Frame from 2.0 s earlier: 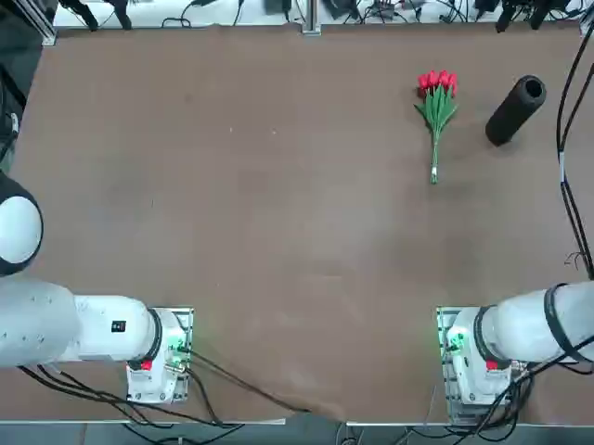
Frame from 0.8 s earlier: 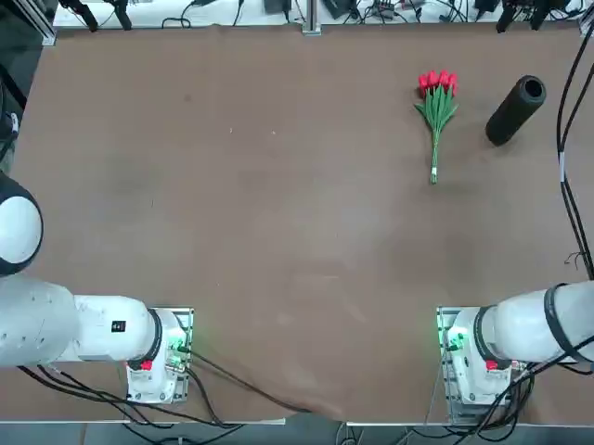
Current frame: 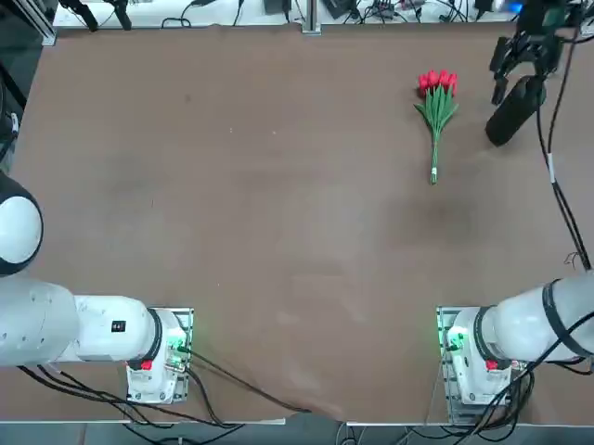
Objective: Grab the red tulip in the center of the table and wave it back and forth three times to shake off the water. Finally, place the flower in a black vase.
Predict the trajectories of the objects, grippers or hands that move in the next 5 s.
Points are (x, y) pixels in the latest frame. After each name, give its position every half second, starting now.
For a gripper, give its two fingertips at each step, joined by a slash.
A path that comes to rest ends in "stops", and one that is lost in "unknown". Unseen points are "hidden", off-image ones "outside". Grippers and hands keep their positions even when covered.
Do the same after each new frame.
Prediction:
red tulip bouquet: (436, 119) (436, 119) (436, 119) (436, 119) (436, 119) (437, 119) (437, 119) (437, 120) (437, 119) (451, 89) (461, 62)
right gripper: (496, 103)/(532, 101) (462, 134)/(495, 135) (453, 136)/(482, 138) (443, 137)/(469, 141) (433, 138)/(456, 144) (434, 141)/(451, 144) (434, 143)/(446, 145) (434, 146)/(442, 146) (435, 145)/(443, 145) (446, 114)/(452, 115) (482, 54)/(489, 55)

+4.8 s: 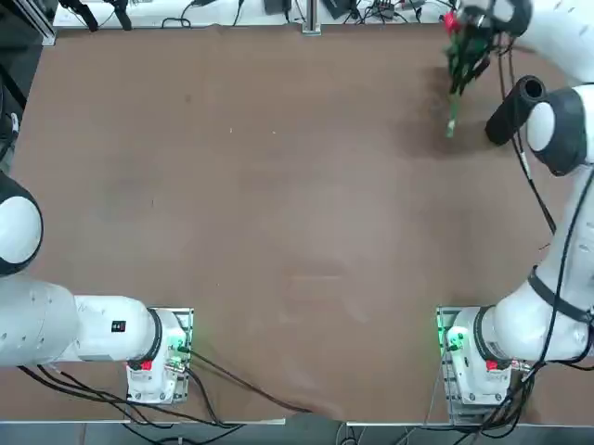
right gripper: (454, 91)/(460, 92) (510, 17)/(517, 19) outside outside outside outside outside outside outside outside outside

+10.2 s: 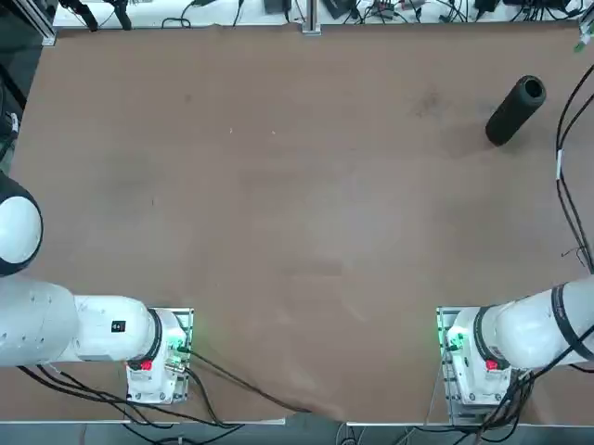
red tulip bouquet: hidden hidden (584, 6) (587, 11) (583, 24) (569, 41) (560, 54) (555, 61) (551, 67) (547, 72) (544, 78)
right gripper: outside outside (568, 20)/(575, 23) (571, 25)/(578, 28) (568, 37)/(575, 40) (555, 53)/(562, 56) (546, 63)/(557, 67) (540, 67)/(560, 72) (534, 68)/(561, 73) (527, 57)/(557, 62) (521, 47)/(553, 52)

